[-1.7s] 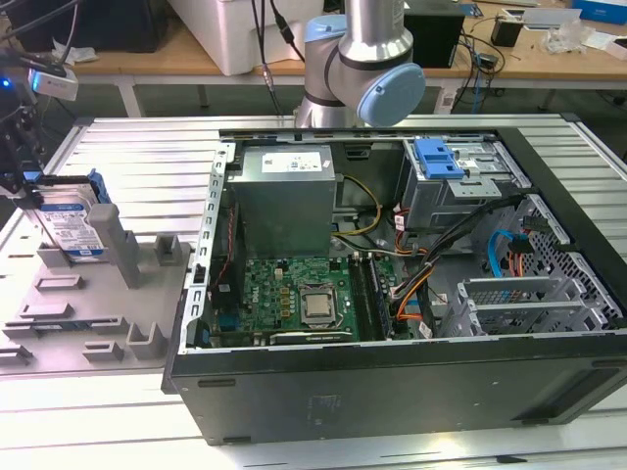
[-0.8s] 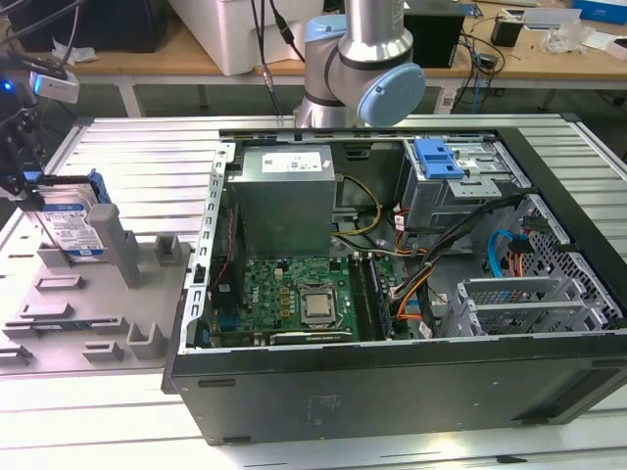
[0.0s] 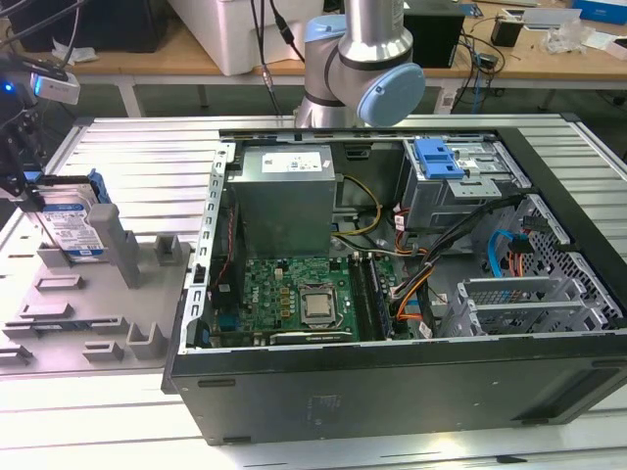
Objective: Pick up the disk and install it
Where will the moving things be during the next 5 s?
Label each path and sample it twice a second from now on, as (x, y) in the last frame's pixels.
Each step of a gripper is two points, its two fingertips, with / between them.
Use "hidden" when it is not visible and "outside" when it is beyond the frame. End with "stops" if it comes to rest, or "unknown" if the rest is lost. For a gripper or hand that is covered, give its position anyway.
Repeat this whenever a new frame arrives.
hard disk in blue caddy: (75, 219) (75, 218) (74, 217) (73, 215) (73, 214) (70, 210) (66, 205) (62, 200) (58, 195) (53, 186) (45, 173)
gripper: (44, 200)/(34, 217) (44, 202)/(36, 216) (44, 202)/(36, 216) (44, 202)/(36, 216) (41, 198)/(33, 212) (37, 194)/(29, 208) (33, 189)/(24, 202) (28, 182)/(19, 196) (24, 176)/(14, 190) (18, 168)/(8, 182) (5, 149)/outside

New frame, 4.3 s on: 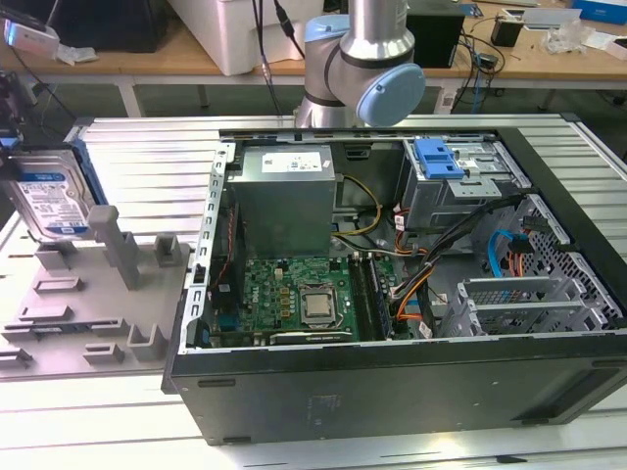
hard disk in blue caddy: (56, 192) (48, 178) (40, 164) (32, 151) (24, 137) (19, 125) (14, 114) (9, 105) (9, 96) (12, 90) (24, 88)
gripper: (21, 172)/(11, 185) (14, 163)/(4, 176) outside outside outside outside outside outside outside outside outside

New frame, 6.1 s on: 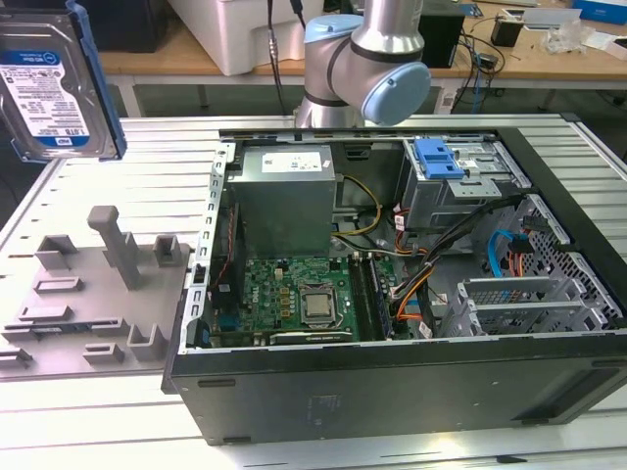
hard disk in blue caddy: (53, 84) (60, 86) (69, 89) (79, 93) (92, 97) (106, 102) (123, 106) (139, 110) (156, 114) (175, 118) (196, 121)
gripper: (3, 57)/outside (14, 57)/(1, 69) (23, 60)/(10, 72) (33, 64)/(20, 76) (45, 67)/(33, 80) (60, 71)/(48, 84) (76, 74)/(66, 88) (97, 79)/(87, 92) (116, 82)/(107, 96) (137, 85)/(130, 99) (161, 88)/(155, 103)

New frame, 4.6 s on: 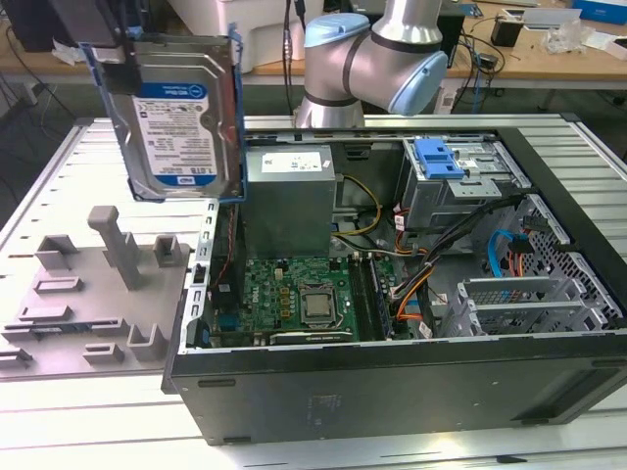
hard disk in blue caddy: (178, 118) (201, 122) (224, 126) (248, 130) (271, 133) (295, 137) (318, 141) (343, 144) (362, 147) stops
gripper: (141, 85)/(134, 100) (165, 89)/(159, 103) (189, 92)/(185, 107) (211, 95)/(207, 110) (235, 98)/(234, 113) (258, 100)/(258, 116) (281, 103)/(283, 119) (308, 106)/(312, 123) (329, 109)/(334, 126) stops

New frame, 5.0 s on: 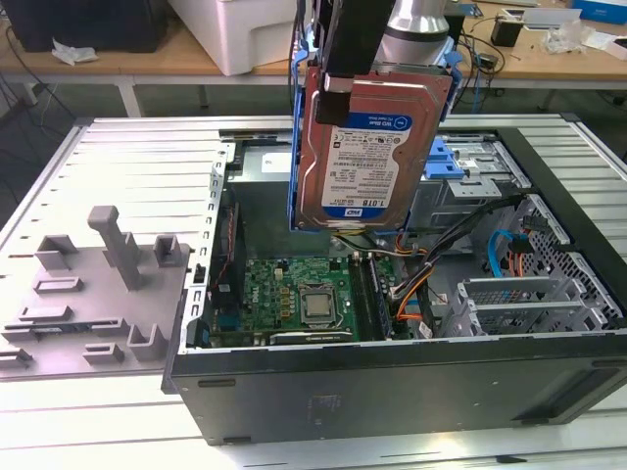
hard disk in blue caddy: (365, 148) (372, 148) (378, 147) (384, 147) (392, 148) (405, 154) (435, 162) (467, 168) (489, 170) (512, 173) (532, 178)
gripper: (330, 109)/(335, 126) (330, 109)/(335, 126) (333, 109)/(338, 126) (341, 109)/(347, 126) (349, 111)/(356, 128) (363, 117)/(370, 135) (393, 122)/(402, 141) (428, 126)/(440, 146) (451, 126)/(465, 147) (477, 129)/(492, 150) (501, 132)/(517, 154)

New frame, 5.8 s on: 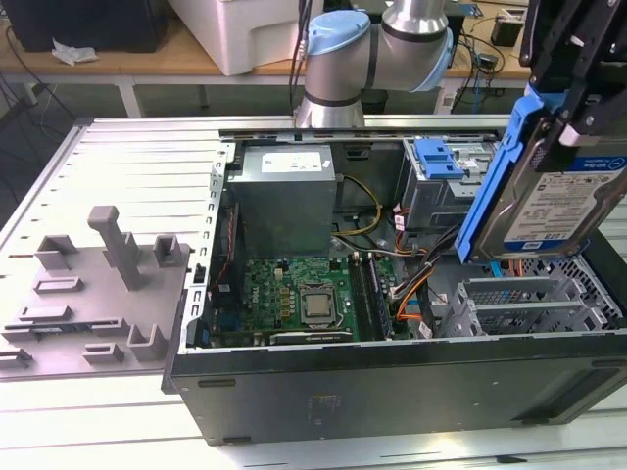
hard disk in blue caddy: (560, 188) (564, 190) (568, 192) (572, 194) (574, 196) (576, 199) (578, 201) (578, 203) (579, 205) stops
gripper: (527, 143)/(545, 166) (535, 146)/(553, 170) (542, 149)/(559, 174) (542, 149)/(560, 174) (542, 150)/(560, 175) (544, 154)/(562, 179) (546, 156)/(564, 180) (546, 156)/(564, 180) (547, 159)/(565, 183) stops

